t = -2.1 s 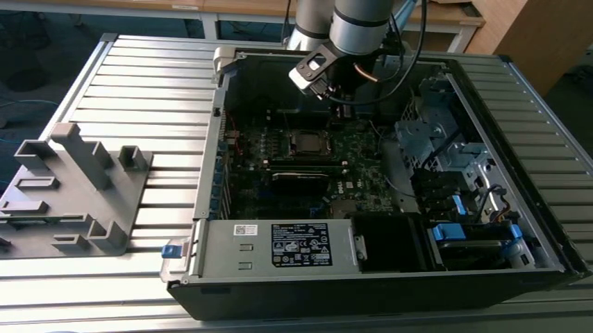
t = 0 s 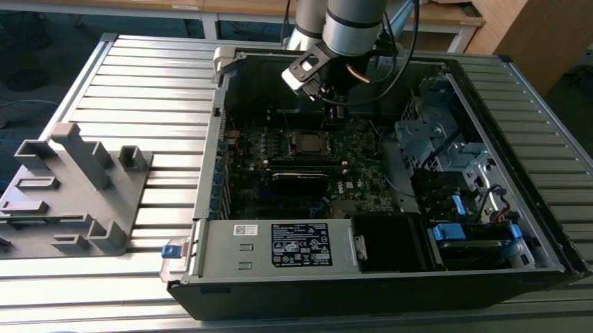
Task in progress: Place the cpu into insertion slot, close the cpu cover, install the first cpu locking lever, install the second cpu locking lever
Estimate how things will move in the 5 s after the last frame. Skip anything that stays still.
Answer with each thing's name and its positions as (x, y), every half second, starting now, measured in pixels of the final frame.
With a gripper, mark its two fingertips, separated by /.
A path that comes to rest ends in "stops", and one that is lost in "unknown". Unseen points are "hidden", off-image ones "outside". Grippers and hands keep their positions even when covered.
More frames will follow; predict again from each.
gripper: (330, 129)/(329, 129) (327, 130)/(327, 130) (327, 131)/(327, 131) (326, 131)/(326, 131) (324, 133)/(324, 132) (324, 133)/(324, 133) (323, 133)/(323, 133) stops

